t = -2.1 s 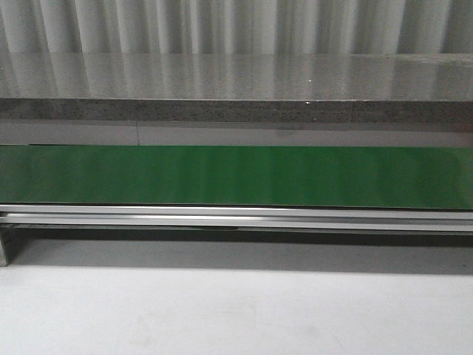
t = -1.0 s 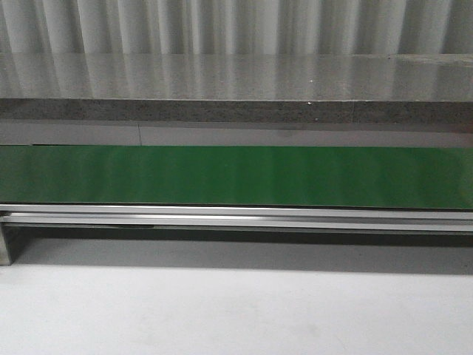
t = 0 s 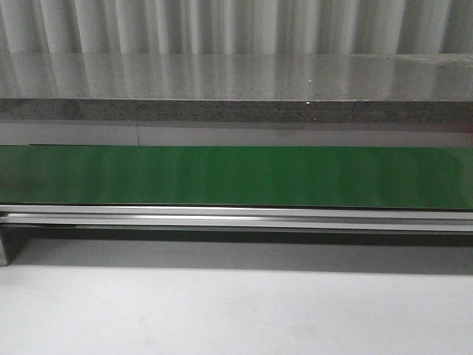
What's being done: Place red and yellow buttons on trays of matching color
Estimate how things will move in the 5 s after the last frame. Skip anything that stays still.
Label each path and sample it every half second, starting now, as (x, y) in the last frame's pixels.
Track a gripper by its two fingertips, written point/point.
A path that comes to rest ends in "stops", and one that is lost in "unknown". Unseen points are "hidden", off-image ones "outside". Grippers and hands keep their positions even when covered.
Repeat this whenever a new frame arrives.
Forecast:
red push button: hidden hidden hidden (10, 149) (33, 145) (70, 145) (105, 146) (141, 146) (176, 146) (211, 146) (247, 147)

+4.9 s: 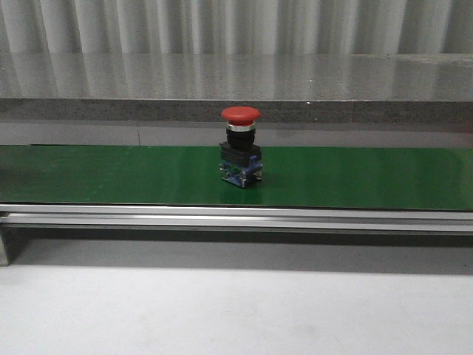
red push button: (241, 146) (277, 147) (309, 147) (342, 148) (376, 148) (412, 148) (446, 148) hidden hidden hidden hidden
yellow push button: hidden (1, 147) (20, 145) (50, 145) (81, 146) (114, 146) (147, 146) (180, 147) (215, 147) (249, 147) (285, 148)
robot's left gripper: outside outside/(10, 50) outside outside outside outside outside stops
robot's right gripper: outside outside outside outside outside outside (456, 106)/outside (446, 126)/outside outside outside outside

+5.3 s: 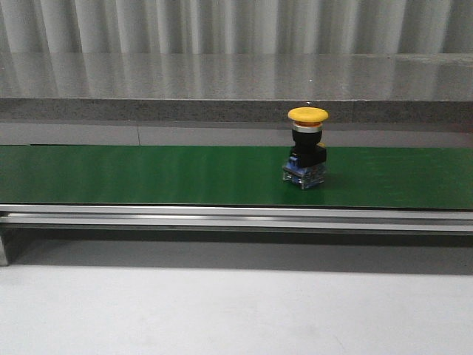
yellow push button: (306, 148) (347, 148) (390, 149) (431, 149) hidden hidden hidden hidden hidden hidden hidden

